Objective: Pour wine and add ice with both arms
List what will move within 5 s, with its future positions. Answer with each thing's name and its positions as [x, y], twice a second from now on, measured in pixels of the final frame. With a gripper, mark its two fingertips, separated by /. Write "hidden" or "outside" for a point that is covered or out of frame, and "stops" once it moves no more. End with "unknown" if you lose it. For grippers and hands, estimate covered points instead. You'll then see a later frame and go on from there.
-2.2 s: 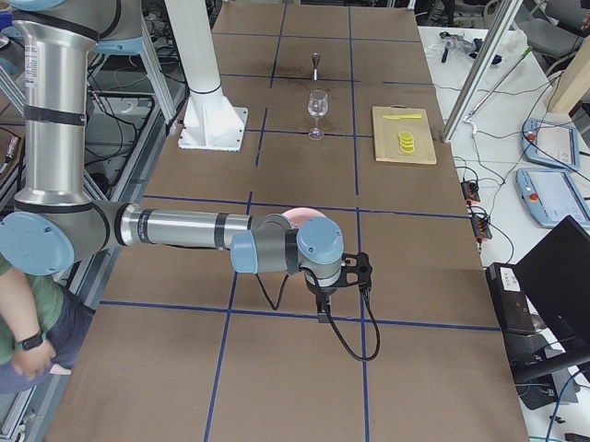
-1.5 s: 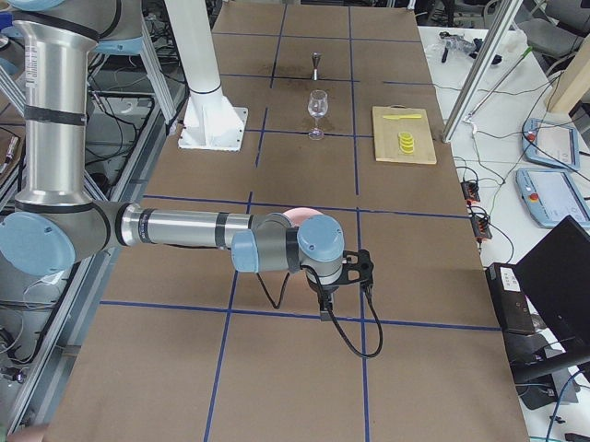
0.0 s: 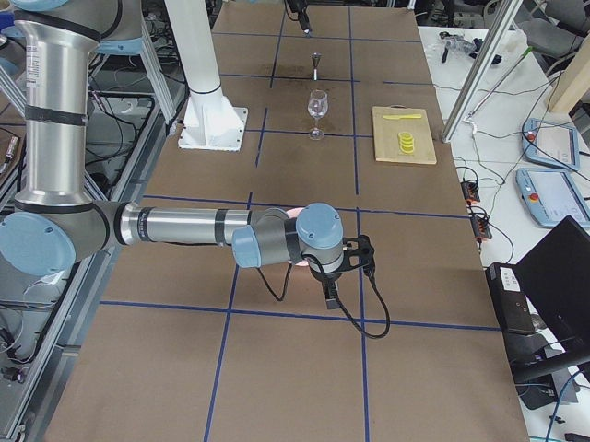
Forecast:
robot's left gripper: [308, 33]/[308, 38] [298, 49]/[298, 56] [302, 54]/[302, 63] [308, 55]/[310, 65] [314, 61]/[315, 70] [316, 59]/[317, 69] [316, 60]/[318, 69] [315, 63]/[316, 71] stops
robot's right gripper: [328, 268]/[333, 300] [330, 244]/[331, 276] [328, 224]/[325, 253] [321, 214]/[318, 241] [318, 210]/[316, 236] stops

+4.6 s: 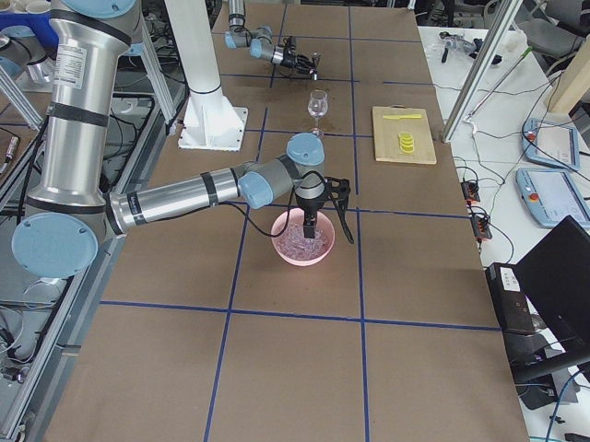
steel jigger: [315, 66] [315, 66] [315, 66] [315, 66] [315, 66] [316, 66] [316, 66] [317, 63] [320, 60] [324, 57] [327, 54]
robot's left gripper: [314, 66]/[315, 72] [314, 66]/[315, 72] [314, 66]/[315, 72] [315, 66]/[315, 72] [315, 66]/[315, 71] [316, 65]/[317, 70] [317, 65]/[317, 70] [319, 65]/[319, 67] [322, 60]/[322, 62] [327, 58]/[327, 60] [330, 55]/[330, 57]

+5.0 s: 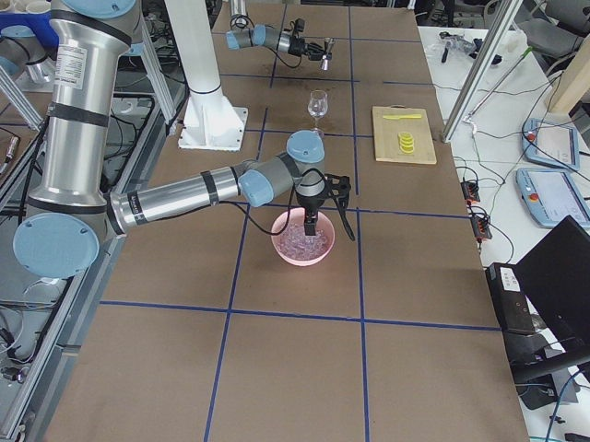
steel jigger: [327, 54] [327, 54] [327, 53] [326, 57] [324, 66] [322, 70] [322, 72] [322, 71] [322, 71] stops
robot's left gripper: [330, 55]/[330, 57] [333, 52]/[332, 54] [333, 52]/[332, 55] [329, 60]/[328, 64] [328, 68]/[327, 73] [329, 72]/[327, 77] [330, 70]/[328, 75] [330, 68]/[329, 73] stops

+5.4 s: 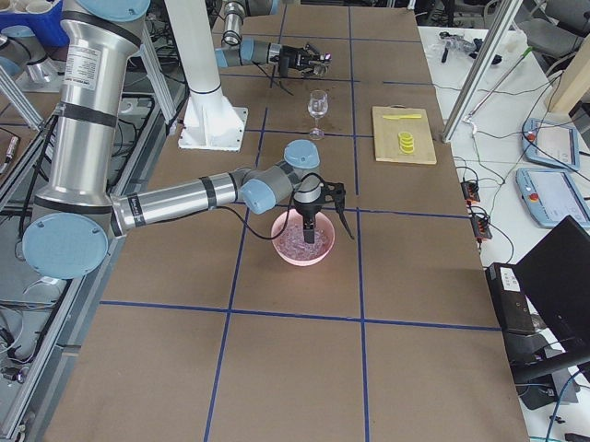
steel jigger: [323, 64] [324, 57] [326, 50] [326, 43] [327, 40] [327, 37] [327, 34] [326, 31] [324, 32] [322, 33] [319, 36]
clear ice cube: [309, 246] [309, 246] [309, 246] [309, 246] [309, 246] [309, 246] [309, 237] [309, 228] [310, 224] [312, 221] [313, 218]
robot's left gripper: [329, 61]/[327, 66] [330, 51]/[329, 57] [331, 46]/[331, 51] [332, 40]/[331, 45] [332, 37]/[331, 42] [332, 34]/[332, 39] [332, 32]/[332, 37] [331, 28]/[330, 33] [329, 26]/[328, 31] [327, 27]/[326, 32] [324, 36]/[322, 40]
robot's right gripper: [311, 218]/[311, 242] [309, 222]/[309, 245] [311, 223]/[311, 245] [311, 224]/[312, 244] [310, 227]/[311, 243] [308, 232]/[309, 246] [309, 234]/[309, 240] [309, 223]/[310, 228] [311, 217]/[312, 222] [312, 214]/[312, 219] [313, 212]/[313, 217]

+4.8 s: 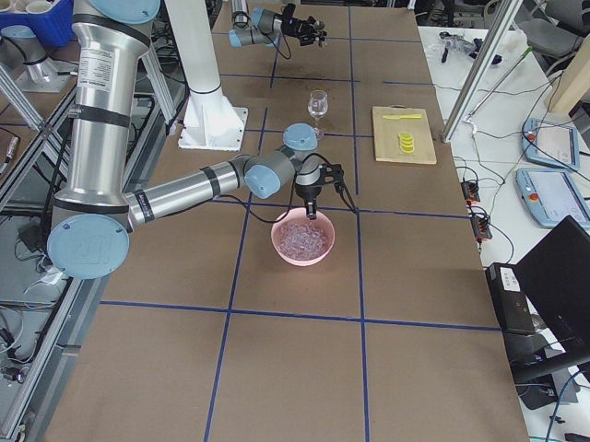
steel jigger: [321, 34] [315, 41] [310, 47] [307, 51] [310, 55] [312, 56] stops
clear ice cube: [313, 218] [313, 217] [313, 215] [313, 215] [313, 215] [313, 215] [313, 215] [313, 215] [314, 210] [317, 190] [322, 162]
robot's left gripper: [325, 34]/[324, 38] [321, 41]/[319, 44] [312, 50]/[311, 51] [310, 53]/[309, 54] [312, 55]/[311, 57] [315, 56]/[314, 59] [318, 57]/[317, 60] [318, 61]/[317, 63] stops
robot's right gripper: [312, 213]/[313, 218] [313, 210]/[313, 216] [313, 210]/[313, 216] [313, 210]/[314, 215] [313, 211]/[313, 216] [313, 211]/[313, 216] [313, 210]/[314, 216] [313, 210]/[314, 215] [314, 207]/[315, 212] [317, 185]/[318, 190] [323, 158]/[324, 163]

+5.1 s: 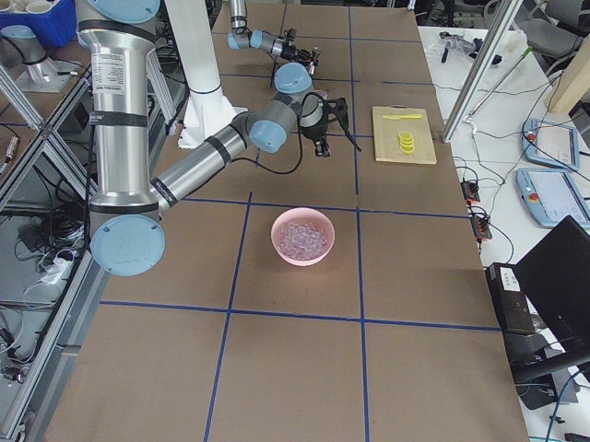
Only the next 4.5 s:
clear ice cube: [324, 156] [325, 141] [327, 128] [326, 126] [325, 124] [324, 119] [324, 108] [324, 97] [323, 90] [321, 88]
robot's left gripper: [316, 62]/[316, 64] [316, 63]/[316, 65] [316, 63]/[316, 65] [316, 61]/[315, 66] [315, 59]/[314, 67] [315, 59]/[313, 68] [312, 61]/[309, 69] [305, 56]/[301, 64] [292, 53]/[286, 59] [285, 51]/[279, 55]
robot's right gripper: [326, 151]/[326, 157] [330, 132]/[330, 138] [330, 122]/[330, 127] [328, 120]/[329, 125] [328, 118]/[328, 123] [327, 115]/[328, 121] [328, 109]/[329, 115] [327, 91]/[327, 96] [325, 80]/[325, 85] [323, 80]/[323, 85]

